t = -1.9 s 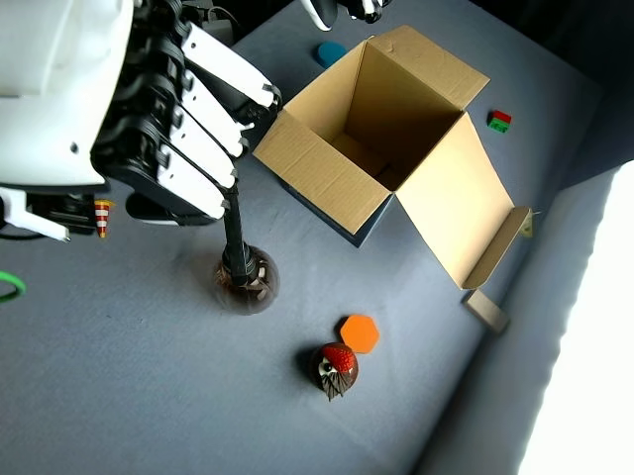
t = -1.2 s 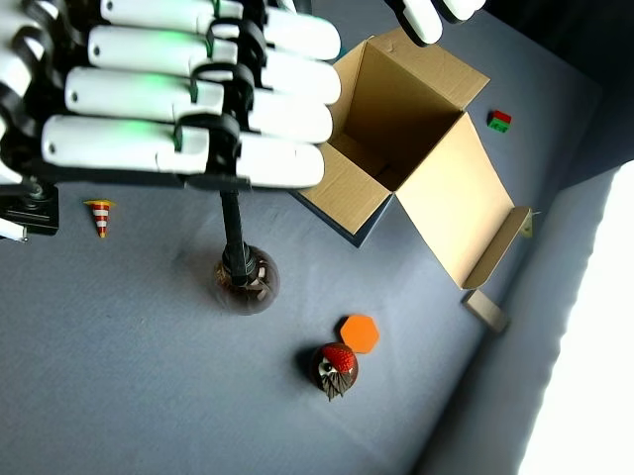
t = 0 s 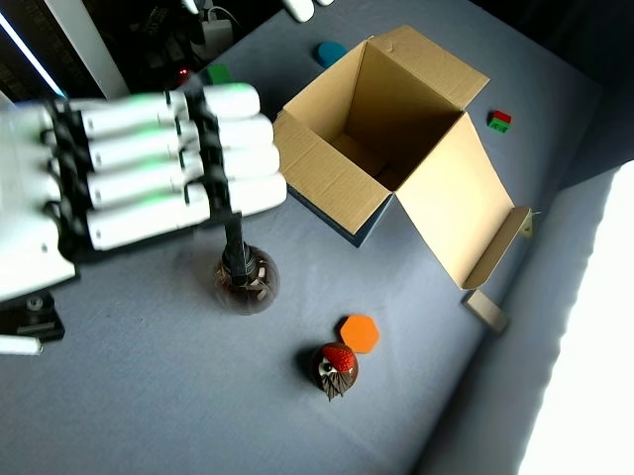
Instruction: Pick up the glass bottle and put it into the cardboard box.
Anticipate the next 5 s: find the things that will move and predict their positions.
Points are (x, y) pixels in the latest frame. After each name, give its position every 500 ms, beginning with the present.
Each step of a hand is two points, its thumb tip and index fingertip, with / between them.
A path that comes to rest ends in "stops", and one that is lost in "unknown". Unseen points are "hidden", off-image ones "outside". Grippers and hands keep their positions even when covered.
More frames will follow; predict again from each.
left white robot hand: (134, 124)/(258, 98) (143, 152)/(267, 121) (155, 178)/(281, 140) (166, 198)/(292, 154) (173, 209)/(293, 168) (179, 221)/(294, 182) (191, 234)/(305, 195) (207, 245)/(325, 203) (213, 250)/(329, 207) (212, 252)/(328, 209) (212, 254)/(327, 212)
right white robot hand: (194, 12)/(304, 20) (160, 22)/(265, 33) (144, 31)/(244, 44) (155, 41)/(252, 54) (167, 53)/(260, 69) (179, 65)/(268, 83) (188, 73)/(275, 93) stops

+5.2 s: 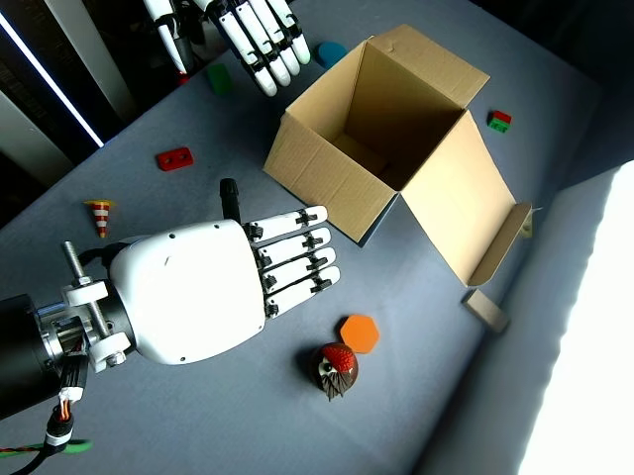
brown spray bottle with black nozzle: (243, 262) (240, 263) (236, 265) (231, 265) (203, 247) (228, 230) (253, 213) hidden (322, 153) (332, 134) (350, 102)
left white robot hand: (212, 255)/(327, 213) (214, 257)/(304, 228) (218, 259)/(260, 251) (216, 257)/(256, 249) (173, 242)/(216, 236) (188, 223)/(238, 212) (203, 203)/(260, 188) (217, 150)/(282, 132) (264, 96)/(328, 76) (307, 64)/(367, 46) (332, 46)/(391, 31)
right white robot hand: (184, 73)/(271, 95) (187, 73)/(270, 95) (184, 73)/(268, 94) (187, 72)/(272, 93) (189, 72)/(273, 92) (190, 67)/(276, 89) (191, 61)/(279, 86) (188, 59)/(279, 85) (188, 61)/(279, 85) stops

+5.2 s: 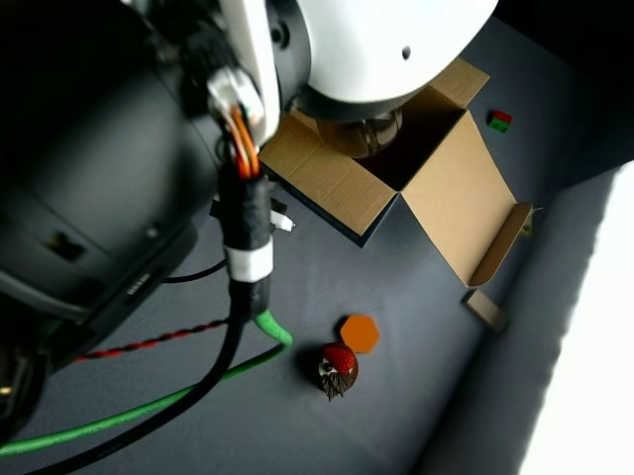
brown spray bottle with black nozzle: (357, 89) (368, 91) (379, 93) (389, 96) (390, 105) (391, 114) hidden hidden hidden hidden (379, 119)
left white robot hand: (342, 40)/(401, 25) (352, 42)/(408, 30) (363, 45)/(415, 35) (372, 49)/(421, 41) (375, 58)/(423, 48) (378, 67)/(424, 54) (375, 66)/(427, 51) (372, 65)/(430, 48) (364, 51)/(429, 27) (322, 68)/(390, 48) (279, 111)/(335, 109)
right white robot hand: (186, 65)/(277, 87) (186, 67)/(277, 88) (185, 70)/(276, 88) (184, 71)/(275, 89) (185, 72)/(275, 90) (185, 72)/(275, 91) (186, 72)/(276, 91) (187, 71)/(277, 91) (193, 63)/(281, 78) (201, 48)/(284, 55) (213, 34)/(277, 31)

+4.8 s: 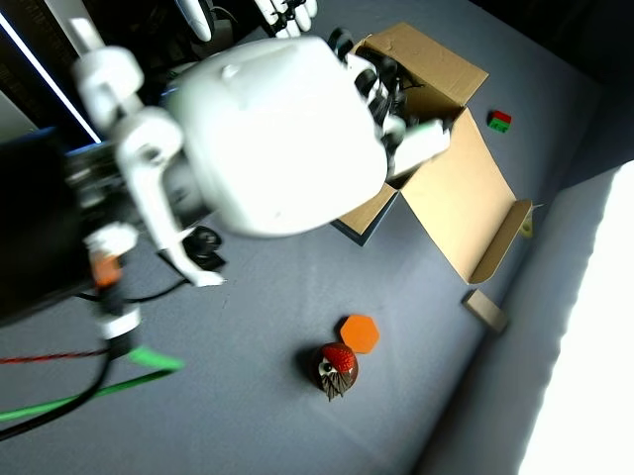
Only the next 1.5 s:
left white robot hand: (292, 84)/(362, 67) (259, 153)/(295, 172) (220, 156)/(260, 184) (197, 148)/(250, 177)
right white robot hand: (206, 40)/(285, 40) (224, 25)/(264, 17) (206, 31)/(239, 24) (185, 46)/(220, 40)

